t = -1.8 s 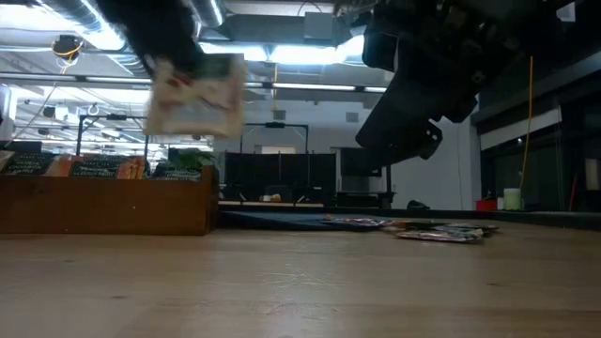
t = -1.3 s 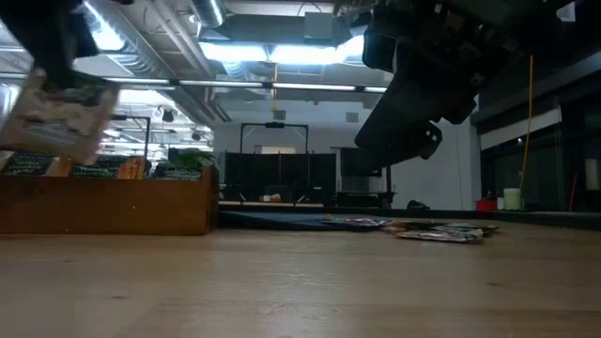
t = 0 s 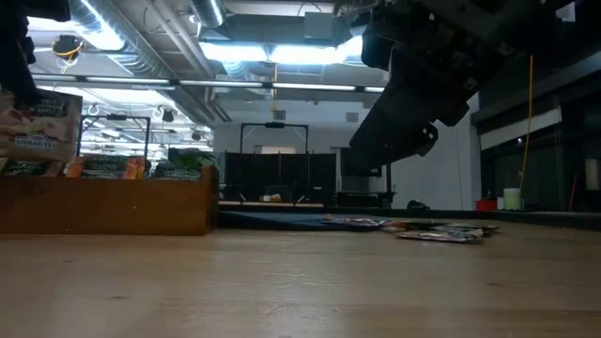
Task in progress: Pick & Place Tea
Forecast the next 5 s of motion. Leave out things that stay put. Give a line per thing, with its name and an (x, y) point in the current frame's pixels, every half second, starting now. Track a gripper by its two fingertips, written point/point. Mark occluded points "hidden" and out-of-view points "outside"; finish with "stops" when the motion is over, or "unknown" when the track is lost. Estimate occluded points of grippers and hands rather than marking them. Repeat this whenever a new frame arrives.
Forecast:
beige tea packet: (36, 125) (26, 136) (21, 184) (17, 191) stops
beige tea packet: (438, 236) (438, 236) (438, 236) (438, 236) (438, 236) (438, 236) (431, 238) (412, 244) (387, 252) (386, 250) (380, 244)
robot's left gripper: (36, 103)/(35, 103) (25, 109)/(25, 109) (17, 119)/(16, 118) (51, 104)/(50, 99) (163, 44)/(162, 40) (235, 79)/(234, 77) (267, 62)/(267, 60) (279, 90)/(279, 88) (339, 103)/(339, 103) (329, 166)/(329, 166) (341, 239)/(341, 240)
robot's right gripper: (353, 143)/(354, 164) (353, 143)/(354, 164) (353, 143)/(354, 164) (353, 143)/(354, 164) (397, 198)/(406, 206) (442, 211)/(442, 211) (454, 238)/(455, 238) (431, 241)/(431, 241) (388, 209)/(388, 209) (420, 168)/(420, 171) (467, 205)/(468, 206)

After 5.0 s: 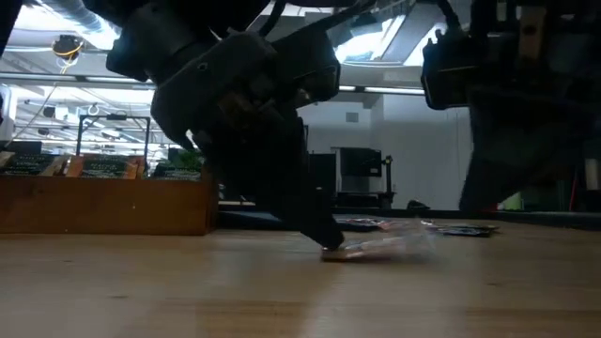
beige tea packet: (380, 244) (380, 240) (380, 240) (383, 240) (384, 232) (371, 215) (352, 193) (336, 175) (333, 169) (317, 77) hidden
robot's left gripper: (341, 239)/(341, 240) (327, 249)/(327, 249) (331, 246)/(331, 246) (334, 244)/(334, 244) (337, 241)/(337, 241) (336, 231)/(336, 231) (355, 137)/(359, 125) (351, 141)/(357, 115) (351, 125)/(351, 125) (323, 49)/(324, 49) outside
robot's right gripper: (467, 205)/(468, 206) (461, 182)/(474, 210) (429, 184)/(454, 226) (418, 204)/(442, 247) (395, 214)/(409, 242) (405, 235)/(406, 236) (409, 226)/(409, 226) (372, 177)/(372, 177) (371, 169)/(369, 176) (392, 149)/(382, 177) outside

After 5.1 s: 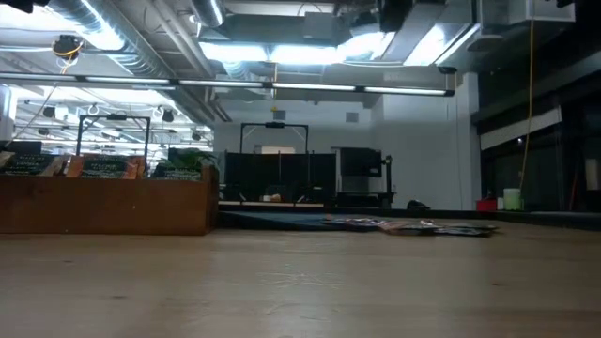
beige tea packet: hidden hidden hidden (302, 0) (311, 15) (311, 13) (288, 14) (190, 46) (63, 85) (3, 113) (4, 144)
robot's left gripper: outside outside outside outside outside outside outside (192, 19)/(192, 18) (40, 71)/(39, 71) outside outside
robot's right gripper: outside outside outside outside (342, 23)/(341, 28) (333, 6)/(332, 11) (329, 8)/(327, 19) (341, 26)/(336, 57) (346, 38)/(340, 68) (347, 40)/(341, 70) (343, 48)/(340, 75)

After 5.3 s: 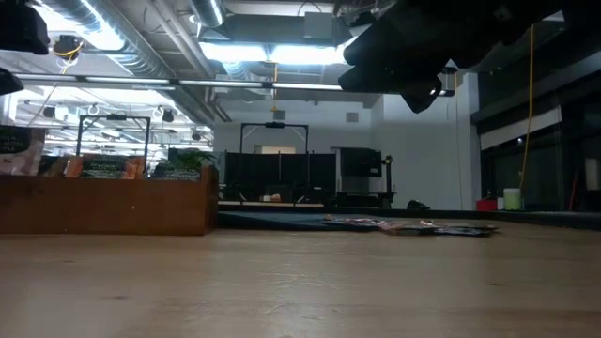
beige tea packet: (5, 162) (6, 174) (8, 186) (9, 192) stops
orange-red tea packet: (409, 227) (409, 227) (409, 227) (409, 227) (409, 229) (400, 231) (400, 241) (400, 243) (400, 243) (404, 241) (411, 240)
robot's left gripper: outside (7, 148)/outside (94, 36)/(87, 21) outside outside outside (305, 30)/(304, 3) (404, 111)/(414, 97) (374, 213)/(386, 210) (353, 248)/(361, 248) (347, 262)/(348, 262)
robot's right gripper: (345, 52)/(341, 78) (344, 58)/(341, 83) (358, 139)/(366, 145) (393, 199)/(393, 199) (407, 215)/(408, 215) (406, 231)/(406, 231) (389, 217)/(389, 218) (424, 221)/(424, 221) (456, 226)/(456, 226) (460, 199)/(460, 200) (513, 227)/(513, 231)

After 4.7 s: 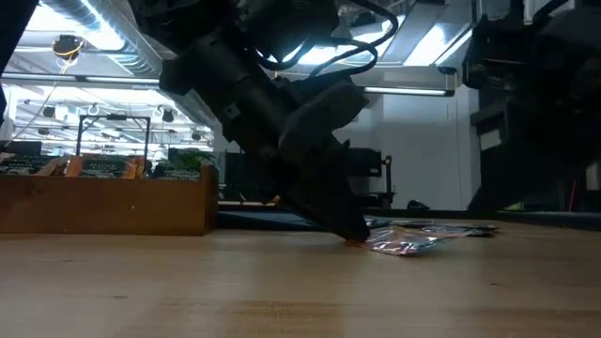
orange-red tea packet: (407, 240) (414, 239) (412, 238) (410, 237) (404, 231) (383, 206) (344, 162) (327, 160) hidden hidden hidden
robot's left gripper: (350, 254)/(355, 254) (347, 264)/(347, 264) (354, 258)/(354, 258) (359, 252)/(360, 252) (364, 198)/(366, 198) (346, 137)/(351, 129) (336, 148)/(342, 131) (337, 141)/(338, 138) (305, 132)/(306, 131) (289, 14)/(289, 12) outside
robot's right gripper: (475, 208)/(475, 209) (496, 221)/(502, 231) (456, 231)/(470, 251) (445, 234)/(449, 239) (439, 228)/(439, 229) (420, 199)/(420, 200) (381, 151)/(381, 151) (370, 142)/(370, 143) (411, 181)/(411, 183) (318, 71)/(323, 89) outside/(278, 13)

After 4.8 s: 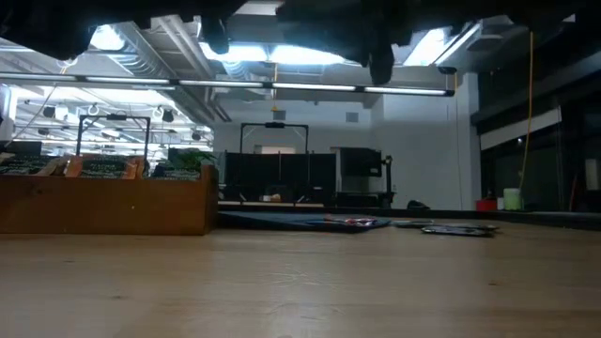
orange-red tea packet: hidden hidden hidden (310, 60) (347, 115) (331, 101) (300, 69) (293, 75) (241, 90) (147, 105) (125, 124)
robot's left gripper: outside outside outside outside (298, 59)/(296, 47) (313, 35)/(309, 17) (309, 43)/(305, 26) (301, 40)/(301, 40) (254, 56)/(254, 55) (157, 72)/(156, 72) (97, 114)/(97, 114)
robot's right gripper: (278, 11)/(285, 33) outside outside (297, 60)/(297, 61) (383, 146)/(383, 146) (362, 134)/(362, 135) (323, 96)/(323, 96) (322, 94)/(321, 101) (339, 130)/(339, 142) (330, 124)/(330, 136) (324, 128)/(325, 138)

